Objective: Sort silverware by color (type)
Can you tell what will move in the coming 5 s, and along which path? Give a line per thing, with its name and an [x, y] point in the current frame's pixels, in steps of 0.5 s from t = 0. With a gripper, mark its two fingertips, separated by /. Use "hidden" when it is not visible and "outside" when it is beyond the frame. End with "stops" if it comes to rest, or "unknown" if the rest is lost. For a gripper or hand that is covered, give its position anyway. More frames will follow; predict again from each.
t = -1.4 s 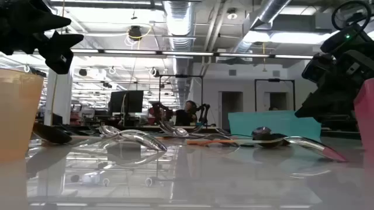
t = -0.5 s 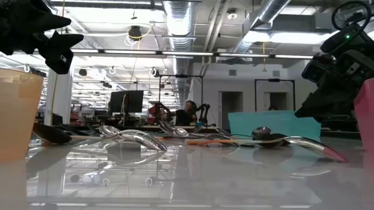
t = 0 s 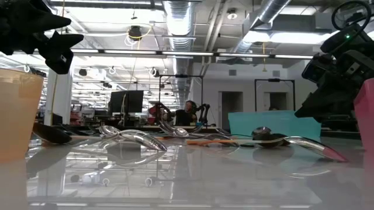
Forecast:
robot's left gripper: [81, 38]/[70, 25] [81, 38]/[70, 25] [84, 40]/[75, 28] [85, 41]/[76, 28] [92, 44]/[87, 33] [90, 9]/outside outside [140, 30]/[144, 25] [141, 89]/[144, 86] [146, 113]/[147, 114] [149, 116]/[150, 117]
robot's right gripper: [301, 105]/[295, 114] [301, 105]/[295, 114] [301, 105]/[295, 114] [302, 107]/[293, 113] [278, 59]/[273, 71] [275, 24]/[270, 38] [255, 19]/[256, 29] [243, 45]/[247, 51] [239, 59]/[243, 64] [235, 76]/[240, 80] [230, 83]/[235, 86]

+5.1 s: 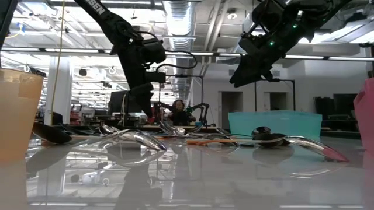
black plastic spoon: [159, 133] [159, 133] [159, 133] [159, 133] [159, 133] [160, 132] [165, 124] [189, 98] [196, 34] [177, 9] [173, 8]
robot's left gripper: [149, 118]/[149, 119] [151, 117]/[152, 120] [152, 119]/[156, 119] [155, 133]/[158, 135] [154, 138]/[156, 138] [155, 138]/[155, 138] [165, 124]/[165, 124] [190, 98]/[190, 98] [203, 26]/[203, 26] outside outside
robot's right gripper: [229, 81]/[234, 85] [228, 80]/[233, 84] [228, 80]/[233, 84] [228, 80]/[233, 83] [228, 80]/[233, 83] [228, 80]/[233, 83] [228, 80]/[233, 83] [226, 76]/[230, 81] [216, 58]/[219, 65] [204, 24]/[206, 33] [181, 11]/[183, 28]

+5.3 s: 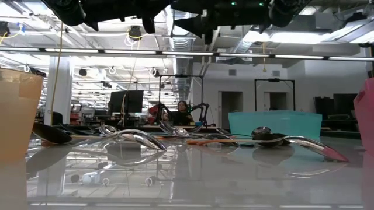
black plastic spoon: [174, 9] [174, 10] [191, 18] [208, 26] [231, 62] [256, 105] hidden hidden hidden hidden hidden
robot's left gripper: outside outside [178, 3]/[178, 3] [178, 17]/[178, 6] [177, 31]/[178, 19] [176, 38]/[177, 25] [176, 37]/[177, 24] [176, 38]/[177, 25] [175, 43]/[176, 31] [157, 77]/[162, 71] [167, 92]/[169, 89]
robot's right gripper: [170, 6]/[173, 22] [165, 9]/[169, 21] [168, 21]/[168, 22] [200, 31]/[200, 32] [251, 83]/[252, 83] [266, 112]/[267, 112] [275, 127]/[276, 127] [270, 128]/[272, 127] [260, 117]/[265, 115] [245, 60]/[250, 64] [246, 47]/[251, 52]

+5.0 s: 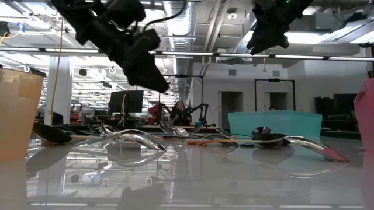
robot's left gripper: [167, 92]/[169, 89] [196, 101]/[196, 100] [201, 129]/[196, 131] [194, 142]/[190, 143] [196, 140]/[196, 140] [207, 112]/[207, 112] [202, 37]/[202, 37] outside outside outside outside
robot's right gripper: [246, 47]/[251, 52] [247, 45]/[251, 51] [247, 46]/[251, 51] [247, 46]/[251, 51] [247, 46]/[251, 51] [247, 46]/[251, 52] [242, 38]/[245, 44] [224, 3]/[225, 12] outside outside outside

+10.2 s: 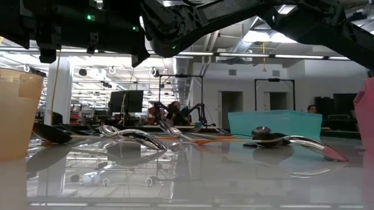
robot's left gripper: outside outside outside outside [117, 31]/[118, 27] [140, 36]/[140, 32] [162, 52]/[160, 49] [158, 98]/[147, 95] [140, 103]/[123, 101] [136, 112]/[115, 111] [135, 133]/[114, 134]
robot's right gripper: outside outside outside [138, 20]/[137, 25] [237, 29]/[230, 37] [295, 26]/[287, 35] [276, 19]/[270, 28] [274, 21]/[269, 30] [269, 26]/[264, 35] [264, 26]/[260, 35] [264, 27]/[260, 35]

